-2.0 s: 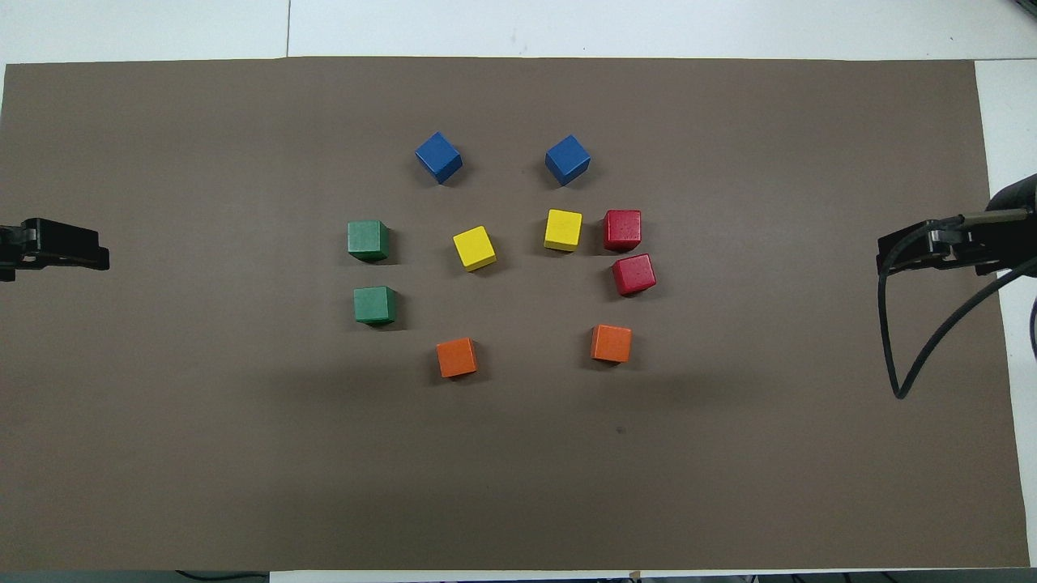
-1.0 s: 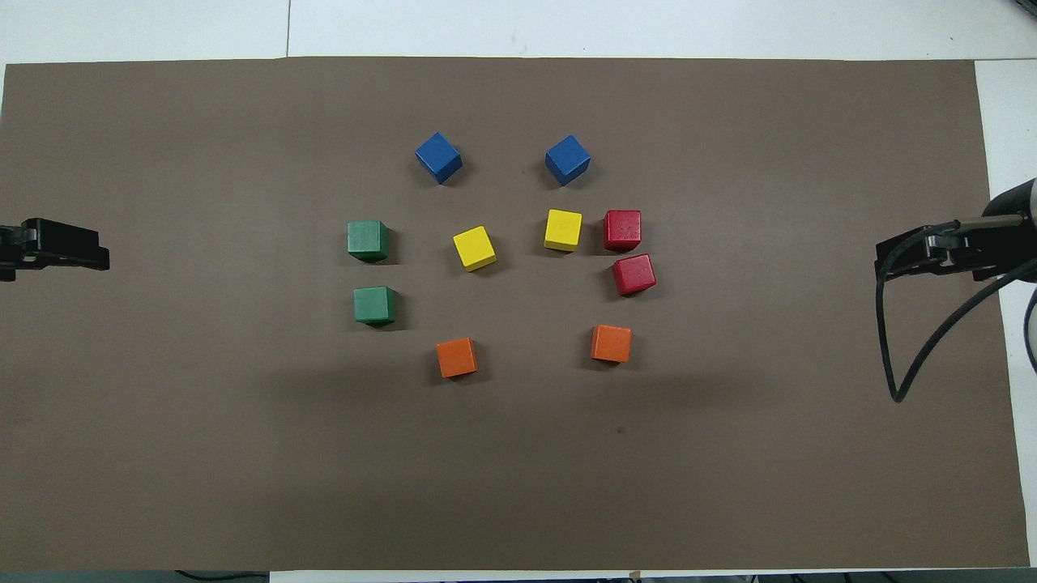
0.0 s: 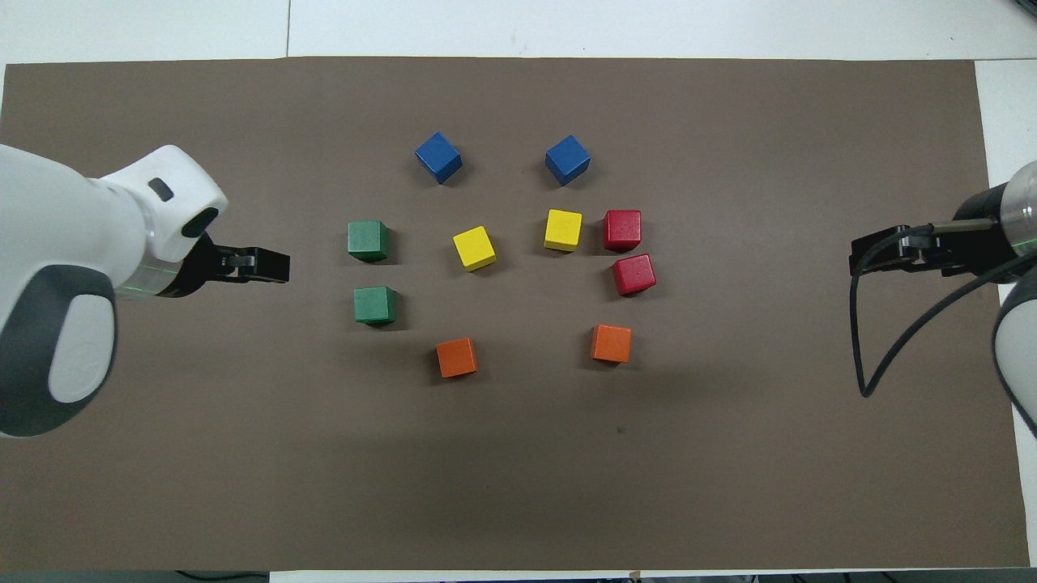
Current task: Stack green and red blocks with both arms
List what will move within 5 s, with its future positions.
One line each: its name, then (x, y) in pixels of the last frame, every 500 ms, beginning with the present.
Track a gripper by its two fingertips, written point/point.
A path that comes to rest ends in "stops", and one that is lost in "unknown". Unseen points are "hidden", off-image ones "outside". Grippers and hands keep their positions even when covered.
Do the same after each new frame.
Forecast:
green block: (374, 304) (374, 304) (374, 304) (374, 304) (374, 304) (374, 304) (374, 304) (370, 299) (181, 283) (96, 307) (125, 318)
red block: (634, 274) (634, 274) (634, 274) (634, 274) hidden hidden (634, 274) (634, 274) (638, 275) (779, 220) (821, 227)
robot's left gripper: (275, 270)/(201, 270) (357, 276)/(291, 273) (372, 281)/(311, 283) (393, 293)/(334, 298) (409, 298)/(353, 303) (409, 302)/(358, 306) (397, 305)/(366, 308) (369, 290)/(336, 294) (202, 284)/(167, 287) (116, 311)/(80, 313) (147, 323)/(115, 324)
robot's right gripper: (944, 266)/(857, 265) (814, 253)/(743, 249) (714, 225)/(652, 221) (676, 225)/(618, 224) (652, 240)/(596, 244) (659, 248)/(604, 253) (657, 257)/(604, 262) (667, 263)/(614, 267) (657, 270)/(625, 272) (797, 213)/(759, 217) (849, 223)/(814, 227)

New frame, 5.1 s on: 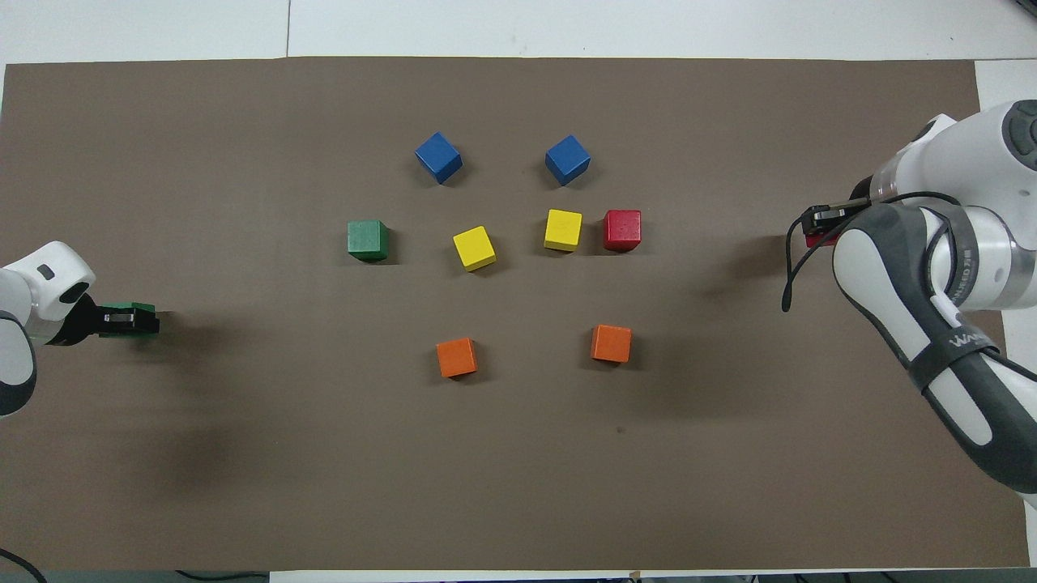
green block: (368, 240) (368, 240) (368, 240) (368, 240) (368, 240) (368, 240) (368, 240) (368, 240) (368, 240) (368, 240) (283, 240)
robot's left gripper: (150, 323)/(118, 325) (161, 324)/(130, 326) (164, 323)/(123, 324) (153, 307)/(97, 307) (188, 238)/(125, 233) (317, 219)/(254, 216) (375, 219)/(316, 217) (384, 225)/(328, 225) (389, 231)/(335, 232) (383, 235)/(351, 234) (347, 227)/(314, 228)
robot's right gripper: (846, 224)/(811, 228) (847, 230)/(813, 234) (848, 237)/(815, 242) (843, 238)/(810, 243) (856, 233)/(798, 244) (819, 194)/(749, 202) (685, 191)/(619, 195) (666, 185)/(604, 184) (656, 185)/(596, 183) (643, 196)/(585, 194) (642, 209)/(586, 207)

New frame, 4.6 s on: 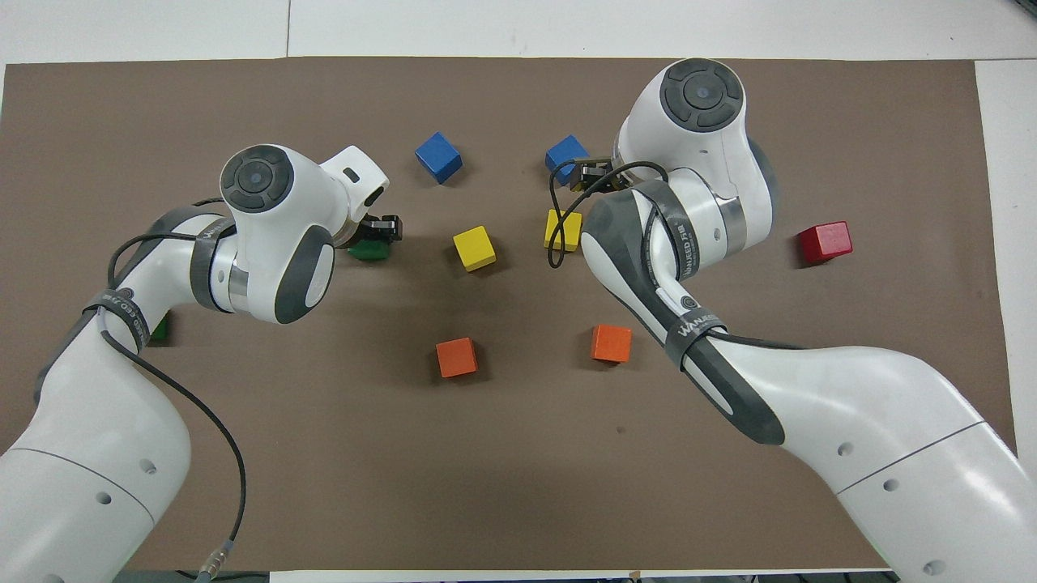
green block: (368, 240) (264, 240) (166, 252) (101, 285) (106, 306) (112, 319) stops
red block: hidden hidden (622, 230) (622, 230) (622, 230) (622, 230) hidden (844, 204) (880, 221) (857, 236) (849, 237)
robot's left gripper: (382, 235)/(350, 234) (323, 225)/(288, 226) (180, 245)/(141, 242) (123, 280)/(87, 275) (134, 301)/(99, 297) (135, 313)/(100, 310) (140, 316)/(105, 313) (139, 316)/(104, 314) (146, 317)/(89, 312) (135, 300)/(73, 295) (85, 257)/(14, 248)
robot's right gripper: (641, 199)/(584, 197) (644, 210)/(587, 208) (644, 214)/(589, 212) (647, 214)/(592, 212) (657, 213)/(602, 209) (641, 216)/(609, 214) (702, 194)/(666, 194) (899, 182)/(858, 187) (888, 206)/(850, 211) (877, 215)/(840, 220) (864, 214)/(828, 221)

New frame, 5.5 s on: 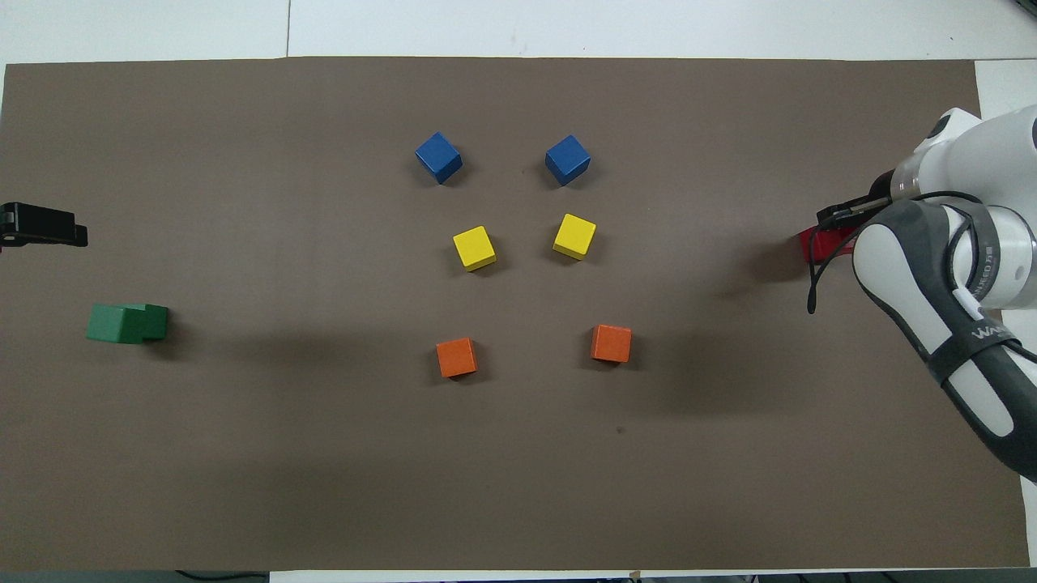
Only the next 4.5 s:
robot's left gripper: (75, 235)/outside (56, 247)/outside (59, 280)/outside (67, 286)/outside (70, 286)/outside (66, 280)/outside stops
robot's right gripper: (861, 214)/(826, 222) (857, 214)/(822, 221) (854, 214)/(820, 221) (853, 215)/(819, 222) (864, 212)/(813, 223) (877, 208)/(817, 222) (899, 208)/(827, 222) (970, 253)/(885, 267) (980, 259)/(894, 272) (988, 260)/(901, 274)

